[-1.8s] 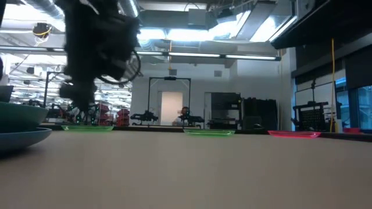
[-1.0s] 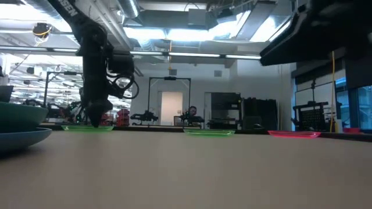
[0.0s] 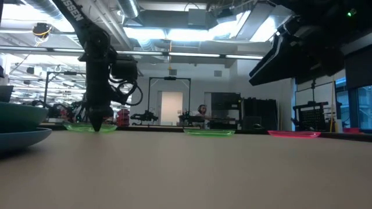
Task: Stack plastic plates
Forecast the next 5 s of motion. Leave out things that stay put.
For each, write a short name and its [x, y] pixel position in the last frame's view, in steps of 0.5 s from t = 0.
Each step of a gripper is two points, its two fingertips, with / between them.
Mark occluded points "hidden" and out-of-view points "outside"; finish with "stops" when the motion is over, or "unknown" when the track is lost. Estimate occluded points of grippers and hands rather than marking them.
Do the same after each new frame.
translucent green plastic plate: [91, 128] [100, 116] [98, 81] [18, 56] hidden hidden hidden hidden hidden hidden hidden
translucent green plastic plate: [209, 132] [209, 132] [209, 132] [209, 132] [209, 132] [209, 132] [209, 132] [209, 132] [209, 132] [215, 122] [221, 109]
robot's left gripper: [98, 130]/[98, 131] [104, 114]/[104, 114] [109, 60]/[109, 60] outside outside outside [54, 21]/[36, 11] [147, 37]/[143, 29] [157, 56]/[156, 50] [168, 64]/[169, 60] [169, 78]/[172, 76]
robot's right gripper: [253, 78]/[253, 72] [257, 83]/[255, 78] [257, 83]/[255, 78] [258, 84]/[255, 78] [258, 84]/[255, 78] [259, 86]/[257, 81] [260, 87]/[257, 82] [245, 104]/[245, 96] [222, 131]/[221, 124] [219, 133]/[218, 131] [213, 120]/[213, 120]

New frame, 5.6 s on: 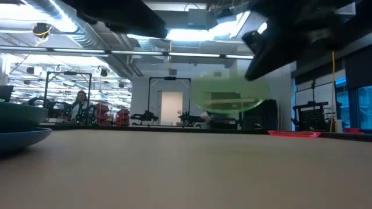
translucent green plastic plate: [230, 93] [229, 67] [228, 42] [217, 54] [203, 76] [223, 158] [223, 157] [216, 158] [189, 152] [119, 116] [48, 80]
robot's left gripper: [167, 34]/[165, 28] [163, 31]/[159, 28] [166, 35]/[166, 35] [172, 29]/[164, 22] [159, 22]/[158, 21] [145, 24]/[144, 22] [159, 119]/[164, 111] [165, 146]/[171, 141] [172, 139]/[172, 138] [145, 60]/[145, 60] [48, 27]/[48, 27]
robot's right gripper: [251, 74]/[250, 74] [264, 1]/[264, 1] outside outside [251, 0]/[242, 5] outside/[261, 9] [320, 114]/[294, 114] [322, 114]/[296, 110] [312, 113]/[289, 108] [317, 120]/[295, 113] [314, 118]/[293, 112]

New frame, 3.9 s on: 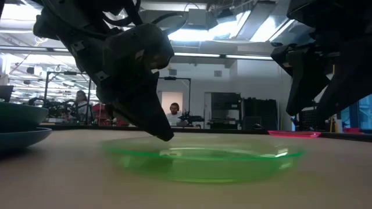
translucent green plastic plate: [203, 159] [133, 123] [62, 87] [6, 58] hidden hidden hidden hidden hidden hidden hidden
robot's left gripper: [171, 140]/[172, 140] [156, 78]/[156, 78] [75, 19]/[75, 19] outside outside outside [146, 39]/[139, 20] [167, 26]/[165, 7] [165, 26]/[162, 7] [167, 21]/[164, 2] [189, 38]/[189, 24]
robot's right gripper: [321, 114]/[295, 110] [321, 121]/[298, 115] [315, 118]/[294, 112] [314, 118]/[293, 112] [322, 120]/[299, 114] outside outside [363, 137]/[343, 129] outside outside outside

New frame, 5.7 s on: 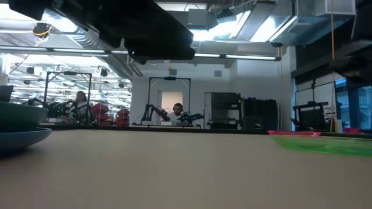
translucent green plastic plate: [334, 145] [325, 139] [316, 133] [298, 91] [278, 52] [251, 55] [176, 34] [44, 36] [4, 35] [2, 53] hidden
robot's left gripper: [195, 54]/[193, 40] [197, 50]/[196, 36] [209, 42]/[211, 28] [224, 55]/[222, 54] [228, 50]/[226, 47] [223, 56]/[223, 56] outside outside outside outside outside
robot's right gripper: outside outside outside [368, 34]/[367, 34] [343, 6]/[343, 6] [324, 15]/[317, 17] outside outside outside [349, 4]/[329, 8] [350, 3]/[330, 7]

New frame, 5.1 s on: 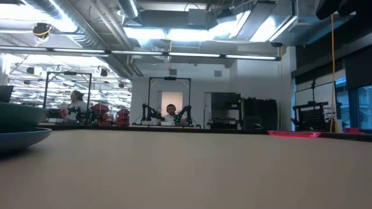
translucent pink plastic plate: [294, 134] [294, 134] [294, 134] [294, 134] [294, 134] [284, 132] [252, 124] [236, 126] [239, 137] [231, 134] [204, 111]
robot's left gripper: outside outside [151, 41]/[148, 31] [152, 18]/[145, 4] [151, 20]/[144, 6] [153, 29]/[148, 18] [172, 41]/[173, 36] [173, 41]/[174, 37] [188, 63]/[188, 58] [208, 131]/[204, 138] [215, 143]/[212, 148]
robot's right gripper: [350, 3]/[330, 8] [338, 37]/[328, 36] [302, 67]/[300, 64] [290, 110]/[291, 108] [284, 128]/[287, 125] [285, 132]/[285, 132] [263, 116]/[263, 116] [275, 121]/[274, 121] [294, 125]/[273, 125] [311, 117]/[281, 115] [310, 116]/[281, 114]

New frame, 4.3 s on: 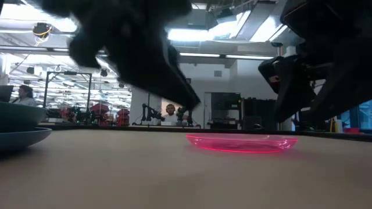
translucent pink plastic plate: [241, 143] [215, 120] [188, 97] [162, 74] [29, 78] hidden hidden hidden hidden hidden hidden
robot's left gripper: [199, 103]/[196, 106] [216, 138]/[213, 147] [205, 151]/[205, 152] [156, 55]/[156, 55] outside outside outside [148, 26]/[147, 24] [149, 39]/[149, 39] [111, 56]/[111, 56] [97, 52]/[97, 52]
robot's right gripper: [311, 117]/[279, 116] [310, 117]/[281, 115] [310, 115]/[280, 114] [303, 58]/[279, 64] [304, 62]/[280, 67] [304, 61]/[279, 66] [304, 61]/[279, 66] [284, 91]/[268, 93] [274, 76]/[267, 80] [271, 70]/[271, 71] [284, 70]/[284, 71]

